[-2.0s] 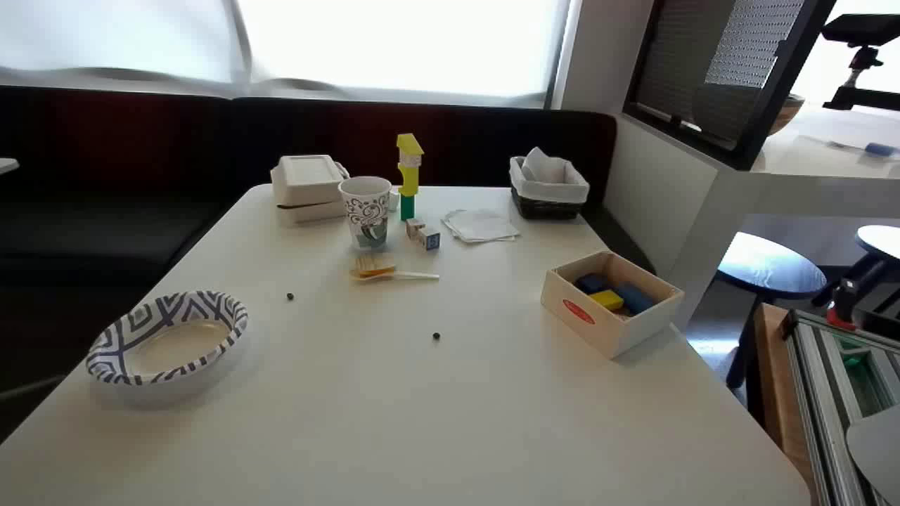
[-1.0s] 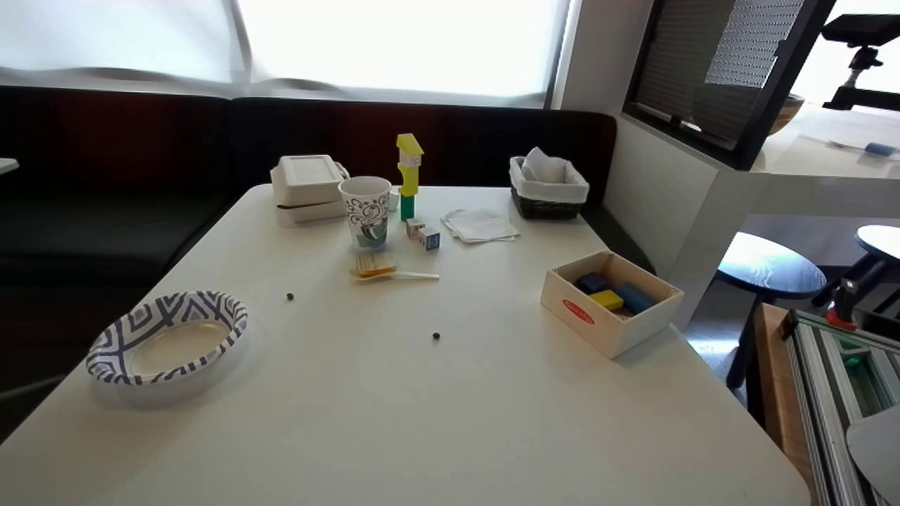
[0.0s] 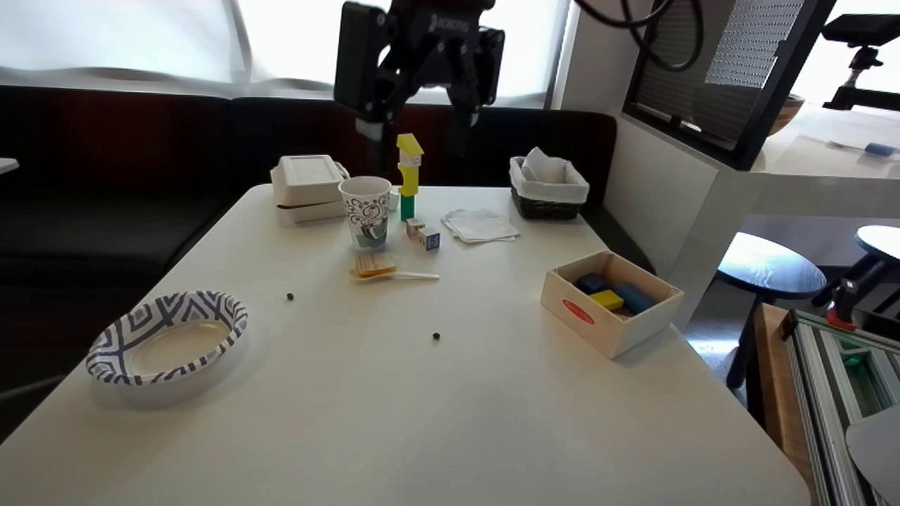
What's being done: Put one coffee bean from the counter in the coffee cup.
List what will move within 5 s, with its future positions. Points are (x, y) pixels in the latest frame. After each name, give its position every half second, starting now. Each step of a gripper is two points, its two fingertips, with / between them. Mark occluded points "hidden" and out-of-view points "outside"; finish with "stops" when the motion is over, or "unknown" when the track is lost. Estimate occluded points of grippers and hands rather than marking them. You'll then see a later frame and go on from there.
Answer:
gripper: (452, 152)/(383, 169) (384, 198)/(320, 226) (359, 209)/(295, 237) (358, 206)/(294, 234) (352, 227)/(290, 254) (331, 251)/(270, 276) (321, 262)/(263, 285) (314, 274)/(268, 293) (319, 284)/(278, 303) (312, 286)/(277, 303) (310, 287)/(279, 302)

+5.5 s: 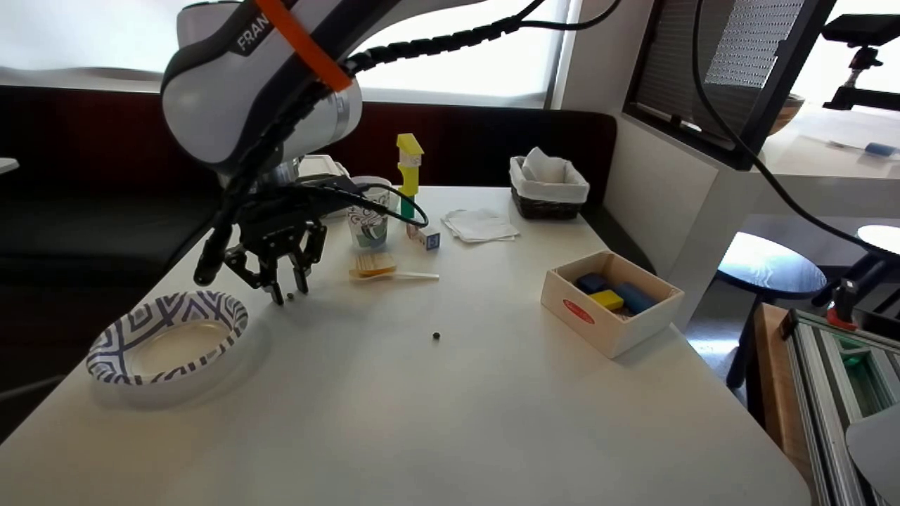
small dark coffee bean: (290, 297) (289, 297) (285, 297) (280, 293) (277, 288) (277, 258) (325, 170) (342, 164) (359, 158) (373, 153) hidden
gripper: (303, 289)/(281, 300) (303, 289)/(280, 301) (288, 297)/(284, 299) (283, 292)/(280, 293) (281, 287)/(277, 289) (278, 258)/(275, 260) (327, 171)/(324, 171) (326, 172)/(322, 172) (363, 159)/(360, 159) (380, 167)/(373, 168) (385, 168)/(350, 173)

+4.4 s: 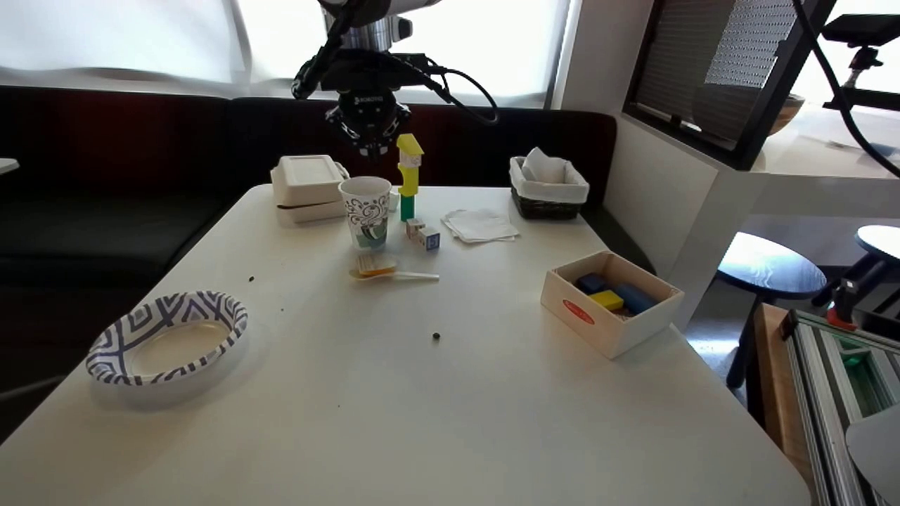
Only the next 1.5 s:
gripper: (379, 165)/(374, 166) (384, 169)/(355, 173) (388, 164)/(337, 170) (377, 166)/(323, 172)

